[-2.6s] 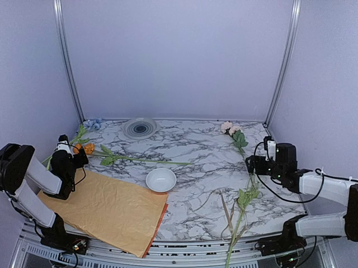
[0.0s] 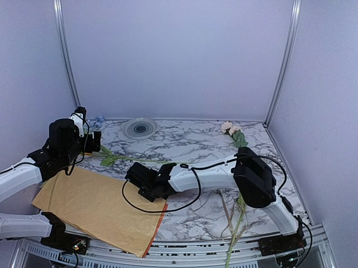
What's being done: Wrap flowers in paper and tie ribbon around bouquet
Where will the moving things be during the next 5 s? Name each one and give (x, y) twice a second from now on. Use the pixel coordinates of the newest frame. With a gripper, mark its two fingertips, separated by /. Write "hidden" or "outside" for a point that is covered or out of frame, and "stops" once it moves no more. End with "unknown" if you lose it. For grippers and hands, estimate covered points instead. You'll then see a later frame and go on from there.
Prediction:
orange and white bowl: hidden hidden hidden (189, 134) (188, 132) (185, 128) (183, 124) (181, 120) (180, 118) stops
orange flower stem: (120, 156) (120, 156) (120, 156) (120, 156) (120, 156) (120, 156) (120, 156) (120, 156) (120, 156) (122, 159) (133, 160)
peach flower stem: (58, 173) (58, 173) (58, 173) (58, 173) (58, 173) (58, 173) (58, 173) (58, 173) (58, 173) (60, 172) (67, 170)
robot's left gripper: (78, 131)/(100, 133) (79, 130)/(101, 133) (79, 130)/(101, 133) (79, 130)/(102, 133) (80, 131)/(102, 135) (80, 131)/(102, 135) (79, 131)/(101, 134) (82, 132)/(104, 136) (86, 135)/(107, 139) stops
robot's right gripper: (152, 184)/(152, 184) (186, 181)/(186, 181) (206, 171)/(206, 171) (207, 153)/(207, 153) (194, 132)/(194, 132) (191, 122)/(191, 122) (200, 123)/(200, 123) (163, 168)/(166, 165) (143, 172)/(157, 158) (138, 165)/(144, 159) (146, 175)/(146, 175)

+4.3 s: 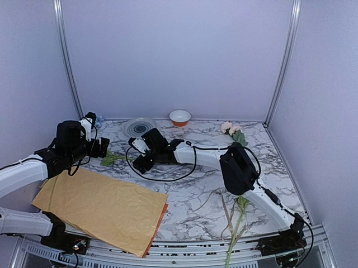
orange flower stem: (120, 156) (127, 164) (153, 145) (213, 140) (236, 149) (238, 154) (242, 164) stops
orange and tan wrapping paper: (105, 209) (105, 209) (105, 209) (105, 209) (105, 209) (106, 208) (116, 208) (139, 191) (151, 170) (152, 161) (162, 154)
blue flower stem: (77, 138) (80, 141) (80, 141) (80, 141) (80, 141) (80, 141) (80, 141) (82, 142) hidden (85, 143) (85, 143)
peach flower stem: (58, 173) (65, 171) (67, 170) (67, 170) (67, 170) (67, 170) (70, 170) (78, 169) (85, 169) stops
robot's left gripper: (88, 136)/(108, 141) (88, 136)/(109, 141) (86, 134)/(107, 138) (141, 162)/(157, 172) (153, 192)/(170, 205) (161, 202)/(161, 202) (170, 192)/(170, 192) (190, 162)/(190, 162) (160, 109)/(160, 109) (144, 96)/(144, 96) (112, 119)/(112, 119)
robot's right gripper: (136, 167)/(147, 155) (144, 170)/(144, 170) (159, 155)/(160, 155) (218, 156)/(219, 155) (241, 159)/(241, 159) (244, 163)/(244, 163) (244, 176)/(256, 177) (223, 158)/(239, 153) (192, 218)/(187, 191) (195, 196)/(196, 193) (223, 149)/(223, 149)

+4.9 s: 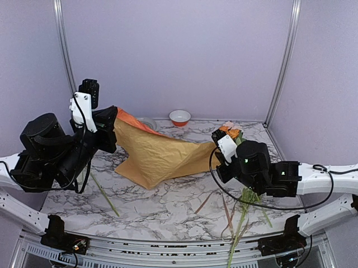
orange and tan wrapping paper: (159, 154) (168, 155) (170, 176) (170, 185) (171, 188) (172, 188) (169, 192) stops
pale pink ribbon: (225, 214) (225, 214) (228, 217) (228, 217) (229, 217) (231, 219) (234, 220) stops
robot's left gripper: (117, 109)/(117, 109) (108, 160)/(108, 160) (96, 176)/(96, 176) (87, 172)/(87, 172) (84, 181)/(98, 179) (91, 168)/(111, 170) (88, 165)/(102, 166) (111, 189)/(123, 192) (111, 179)/(122, 181) (113, 169)/(129, 174) (111, 160)/(129, 166)
robot's right gripper: (216, 154)/(216, 154) (217, 163)/(217, 163) (177, 235)/(178, 224) (179, 205)/(185, 189) (206, 185)/(219, 179) (217, 192)/(228, 188) (201, 169)/(212, 165) (204, 171)/(213, 168) (208, 167)/(216, 164) (244, 168)/(251, 167) (245, 182)/(251, 180)

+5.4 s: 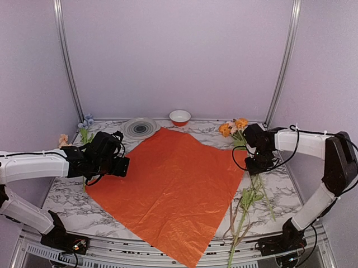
orange flower stem: (248, 157) (241, 140) (169, 162) (160, 166) (165, 166) stops
pink flower stem: (241, 145) (241, 145) (241, 145) (241, 145) (241, 145) (241, 145) (242, 145) (257, 127) (272, 83) (234, 87) (172, 162)
white flower stem: (248, 207) (248, 207) (248, 207) (248, 207) (248, 207) (248, 207) (248, 207) (252, 207) (260, 209) stops
pale pink ribbon: (234, 220) (234, 220) (234, 220) (234, 220) (234, 220) (234, 220) (234, 220) (237, 219) (243, 216) stops
robot's left gripper: (109, 158)/(128, 164) (109, 154)/(129, 160) (106, 126)/(130, 129) (105, 131)/(128, 135) (106, 131)/(129, 134) stops
robot's right gripper: (255, 172)/(256, 171) (256, 120)/(257, 120) (163, 176)/(164, 176) (163, 186)/(164, 186) (165, 181)/(172, 181) (222, 138)/(232, 140) (241, 154)/(248, 155) (257, 150)/(257, 150) (277, 98)/(277, 98) (210, 103)/(210, 103) (172, 169)/(172, 169)

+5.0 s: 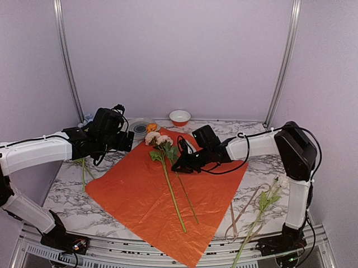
pink flower stem: (172, 162) (168, 162) (163, 165) stops
white flower stem: (262, 209) (262, 209) (262, 209) (262, 209) (263, 209) (278, 174) (293, 138) (314, 81) (301, 82) (281, 101) (211, 138)
pale pink ribbon: (244, 216) (244, 216) (244, 216) (244, 216) (244, 216) (247, 208) (250, 200) (262, 198) (254, 191) (241, 205) (240, 206)
robot's right gripper: (172, 169)/(173, 169) (169, 165)/(177, 168) (242, 160)/(260, 162) (284, 173)/(297, 184) (278, 184)/(282, 188) (299, 152)/(299, 152) (304, 87)/(305, 87) (324, 58)/(325, 58) (323, 34)/(324, 34) (303, 46)/(303, 47) (192, 100)/(193, 101)

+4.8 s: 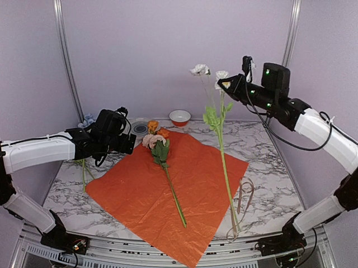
white flower stem: (219, 134) (194, 146) (169, 158) (170, 164) (175, 167) stops
blue flower stem: (85, 143) (85, 143) (85, 143) (85, 143) (84, 141) (80, 135) (77, 130) (84, 121) (114, 115) (151, 152) (158, 153)
robot's left gripper: (110, 133)/(132, 140) (110, 133)/(132, 140) (110, 133)/(132, 140) (110, 133)/(132, 140) (94, 138)/(108, 137) (77, 174)/(91, 170) (85, 178)/(85, 177) (74, 147)/(75, 147) (121, 162)/(121, 161) (165, 189)/(165, 189) (172, 201)/(181, 188)
robot's right gripper: (218, 82)/(218, 83) (168, 110)/(168, 110) (167, 115)/(167, 115) (167, 119)/(176, 125) (161, 109)/(179, 111) (177, 138)/(196, 134) (179, 144)/(198, 138) (180, 143)/(199, 137) (185, 137)/(204, 132) (191, 143)/(211, 139) (194, 141)/(213, 137)

